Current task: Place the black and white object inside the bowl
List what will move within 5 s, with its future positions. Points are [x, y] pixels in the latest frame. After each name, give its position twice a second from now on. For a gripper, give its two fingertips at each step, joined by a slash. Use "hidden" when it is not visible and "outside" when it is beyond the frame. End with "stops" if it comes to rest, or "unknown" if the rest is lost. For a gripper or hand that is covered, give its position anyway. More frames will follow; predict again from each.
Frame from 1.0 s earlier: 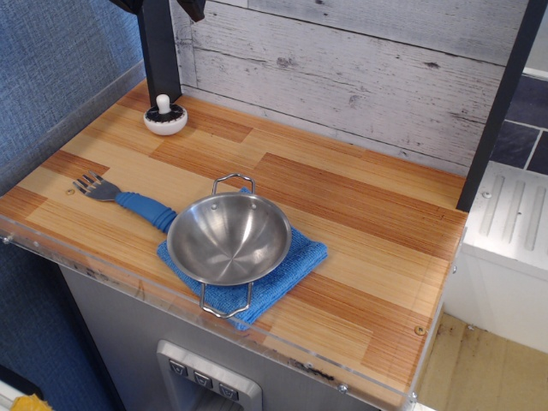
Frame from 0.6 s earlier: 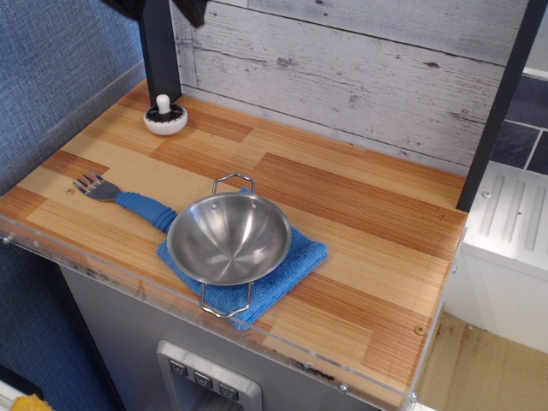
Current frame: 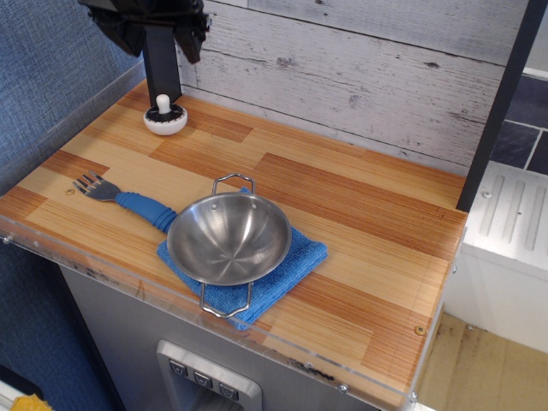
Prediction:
black and white toy mushroom: [165, 118] [165, 118] [165, 118] [165, 118] [163, 120] [170, 101] [182, 69] [192, 54] [176, 94] [183, 163] [220, 214]
black robot gripper: [136, 56]/[193, 63] [137, 74]/[193, 80] [135, 95]/[188, 99] [146, 106]/[193, 108] [152, 121]/[168, 120] [159, 101]/[176, 100] [172, 68]/[188, 68] [175, 54]/[196, 59] [153, 96]/[173, 103] [161, 164]/[179, 171] [198, 212]/[218, 220]

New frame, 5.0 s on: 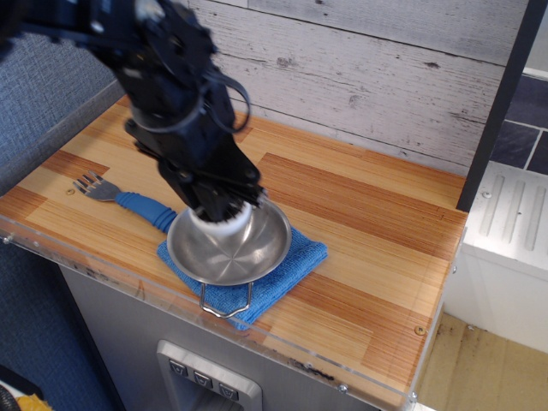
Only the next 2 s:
black and white toy mushroom: [220, 214] [222, 231] [219, 243] stops
black robot gripper: [198, 212]/[218, 220] [201, 230]/[220, 238] [196, 238]/[225, 249] [174, 220]/[237, 245] [178, 163]/[247, 187]

